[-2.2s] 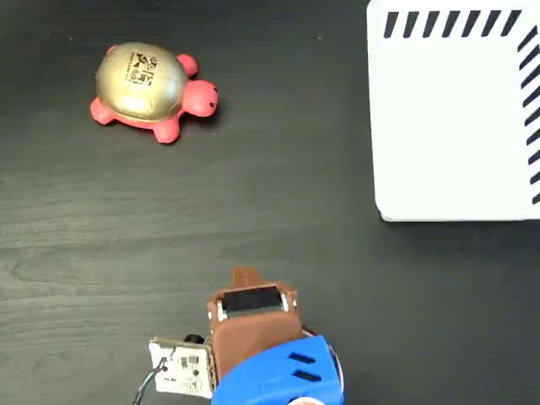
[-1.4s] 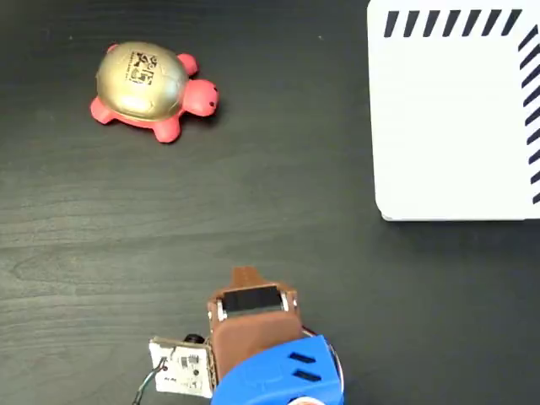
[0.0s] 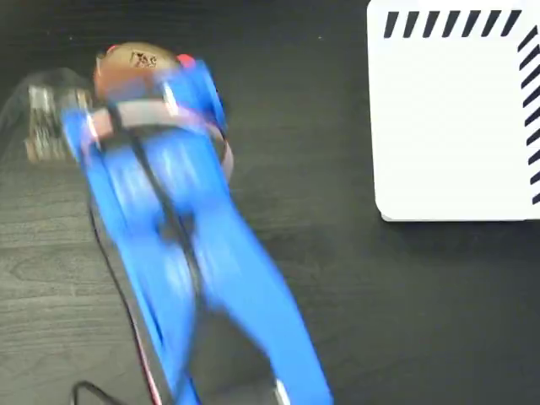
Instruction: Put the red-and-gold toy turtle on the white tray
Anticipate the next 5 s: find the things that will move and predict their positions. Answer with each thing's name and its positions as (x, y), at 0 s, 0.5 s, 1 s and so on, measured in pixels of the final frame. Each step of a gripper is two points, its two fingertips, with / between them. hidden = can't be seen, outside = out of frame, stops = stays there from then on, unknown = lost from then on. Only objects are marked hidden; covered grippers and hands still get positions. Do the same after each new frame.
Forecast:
red-and-gold toy turtle: (151, 91) (151, 91) (151, 91) (151, 91) (151, 91) (151, 91) (151, 92) (151, 94) (151, 97) (141, 67) hidden
robot gripper: (140, 103)/(135, 91) (126, 97)/(126, 48) (126, 105)/(131, 36) (135, 121)/(144, 39) (138, 128)/(148, 41) (135, 127)/(147, 43) (133, 126)/(145, 45) (134, 125)/(147, 52) (135, 124)/(149, 59) (125, 95)/(140, 30) (178, 75)/(197, 8)

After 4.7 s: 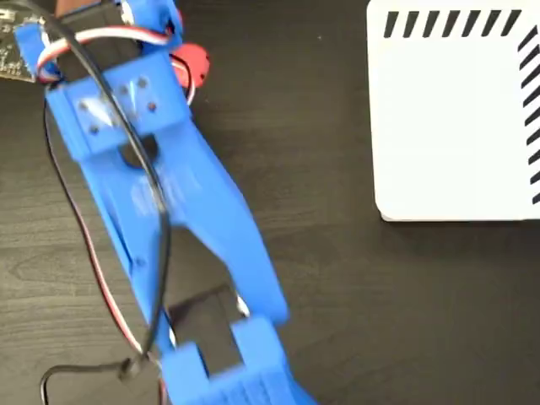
red-and-gold toy turtle: (135, 48) hidden hidden (462, 100) (469, 101) (476, 103) (480, 102) (463, 100) stops
robot gripper: (119, 78)/(133, 10) (230, 72)/(253, 7) (418, 97)/(456, 35) (445, 125)/(485, 67) (454, 129)/(492, 71) (462, 131)/(497, 73) (466, 131)/(500, 70) (452, 130)/(489, 54) (416, 107)/(451, 29) (340, 136)/(359, 83) (250, 186)/(249, 169)

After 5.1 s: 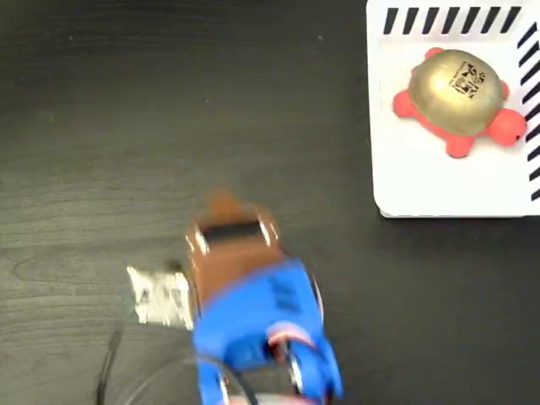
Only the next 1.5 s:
robot gripper: (226, 199)/(220, 192) (231, 228)/(224, 221) (235, 256)/(228, 250) (238, 275)/(231, 270)

